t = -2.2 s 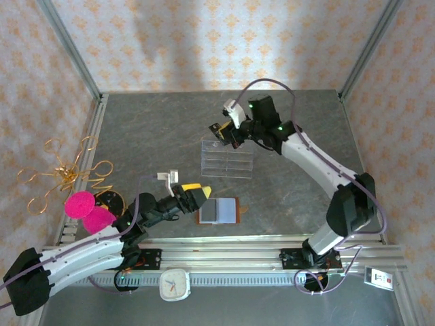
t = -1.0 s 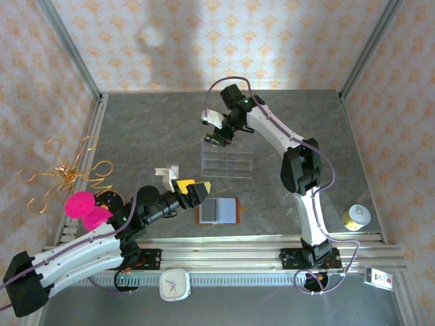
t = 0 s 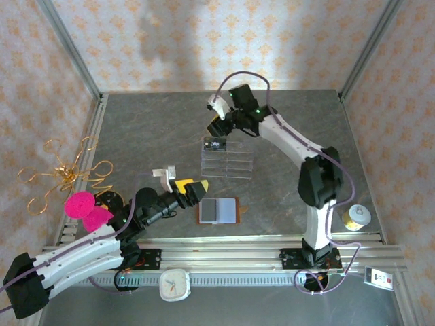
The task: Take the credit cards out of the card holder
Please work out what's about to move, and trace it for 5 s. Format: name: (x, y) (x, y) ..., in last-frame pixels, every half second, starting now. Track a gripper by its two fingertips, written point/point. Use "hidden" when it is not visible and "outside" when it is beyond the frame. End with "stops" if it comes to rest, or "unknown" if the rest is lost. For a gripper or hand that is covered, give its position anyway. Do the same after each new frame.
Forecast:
plain black card: (209, 210) (209, 210) hidden hidden hidden hidden hidden hidden (227, 210) (223, 210) (221, 211)
robot's left gripper: (193, 180)/(206, 182) (192, 185)/(203, 184) (190, 186)/(200, 183) (188, 187)/(199, 183) (190, 190)/(199, 186) (195, 199)/(197, 198) (214, 201)/(216, 201) (223, 202)/(226, 202) (216, 202)/(225, 201) (215, 203)/(221, 202) (215, 203)/(215, 203)
robot's right gripper: (208, 129)/(213, 122) (213, 180)/(221, 177) (207, 211)/(214, 206) (205, 208)/(212, 204) (214, 206)/(214, 206) (217, 205)/(217, 205) (220, 201)/(225, 200) (233, 205)/(239, 205) (236, 211)/(236, 211) (231, 211)/(231, 211) (231, 212)/(231, 212)

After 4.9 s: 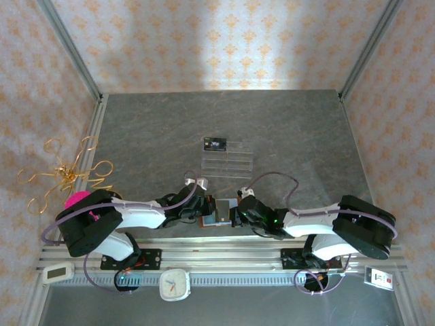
plain black card: (222, 211) (217, 211) (216, 211) (214, 211) (208, 204) (219, 178) (227, 149) (233, 139) (236, 140) stops
robot's left gripper: (215, 203)/(215, 203) (209, 204)/(209, 204) (212, 203)/(212, 203) (214, 205)/(214, 205) (207, 199)/(207, 199) (214, 175)/(214, 175) (235, 140)/(235, 140) (248, 132)/(248, 132) (246, 136)/(246, 136) (246, 143)/(246, 143) (245, 142)/(245, 142)
robot's right gripper: (231, 212)/(231, 212) (234, 209)/(234, 209) (233, 209)/(233, 209) (228, 209)/(228, 209) (229, 208)/(230, 208) (232, 190)/(237, 190) (255, 188)/(259, 188) (255, 192)/(260, 192) (258, 187)/(263, 188) stops

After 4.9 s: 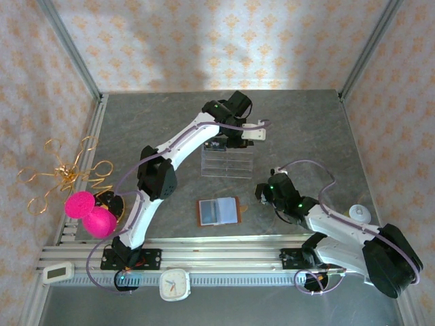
blue card: (208, 212) (208, 212) (208, 212) (208, 212) (208, 212) (208, 212) (208, 212) (208, 212) (208, 212) hidden (219, 204)
robot's left gripper: (245, 143)/(245, 143) (244, 141)/(244, 141) (243, 144)/(243, 144) (246, 135)/(246, 145) (248, 119)/(250, 131) (265, 134)/(270, 148) (222, 182)/(230, 188) (204, 184)/(212, 186) (198, 182)/(207, 183) (196, 182)/(206, 182) (203, 188)/(209, 188)
robot's right gripper: (259, 188)/(263, 189) (258, 188)/(263, 189) (257, 188)/(262, 189) (257, 188)/(262, 188) (256, 185)/(263, 187) (258, 184)/(266, 185) (257, 190)/(264, 191) (228, 201)/(235, 199) (209, 213)/(217, 209) (212, 209)/(213, 208) (224, 206)/(224, 206)

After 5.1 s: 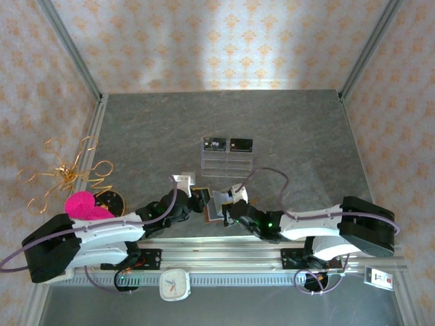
blue card: (219, 204) hidden (227, 212) (225, 210) (224, 210) (223, 210) (221, 209) (221, 209) (217, 201) (227, 174) hidden
robot's left gripper: (205, 189)/(209, 189) (219, 198)/(219, 198) (232, 201)/(232, 201) (219, 200)/(223, 201) (216, 200)/(223, 201) (220, 203)/(220, 203) (217, 201)/(217, 201) (217, 204)/(220, 205) (215, 199)/(215, 199) (223, 176)/(223, 176) (241, 159)/(241, 159)
robot's right gripper: (224, 204)/(224, 204) (223, 205)/(226, 205) (234, 200)/(239, 199) (233, 208)/(235, 208) (233, 207)/(233, 207) (233, 207)/(233, 207) (233, 207)/(233, 207) (233, 207)/(233, 207) (234, 207)/(235, 207) (235, 195)/(243, 194) (269, 179)/(278, 183)

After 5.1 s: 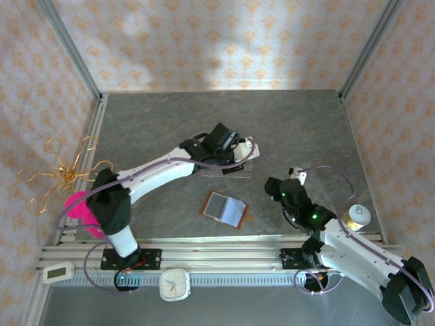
robot's left gripper: (244, 158)/(244, 158) (243, 151)/(243, 151) (242, 151)/(242, 151) (243, 150)/(243, 150) (245, 148)/(245, 148) (246, 150)/(246, 150) (246, 150)/(246, 150) (247, 146)/(247, 146) (245, 148)/(245, 148) (244, 152)/(244, 152) (243, 153)/(243, 154)

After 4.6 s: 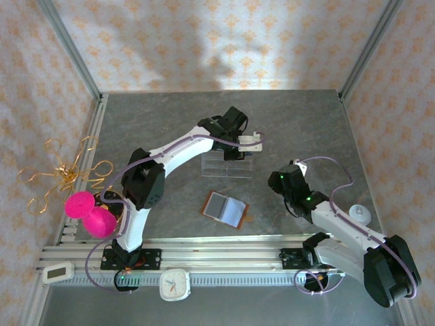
brown card holder: (224, 209) (224, 209) (224, 209) (224, 209) (224, 209) (228, 209) (232, 208) (237, 207) (239, 206) (237, 207) (235, 207)
robot's left gripper: (243, 153)/(243, 153) (243, 150)/(243, 155) (244, 142)/(246, 150) (248, 123)/(251, 132) (249, 143)/(257, 154) (224, 166)/(233, 173) (227, 179)/(235, 185) (216, 179)/(225, 184) (212, 181)/(221, 185) (217, 195)/(218, 195) (221, 204)/(223, 205)
robot's right gripper: (274, 177)/(283, 181) (274, 177)/(283, 181) (274, 178)/(283, 182) (270, 178)/(280, 182) (238, 194)/(247, 193) (232, 211)/(239, 210) (249, 197)/(258, 197) (230, 205)/(239, 202) (234, 203)/(235, 203) stops

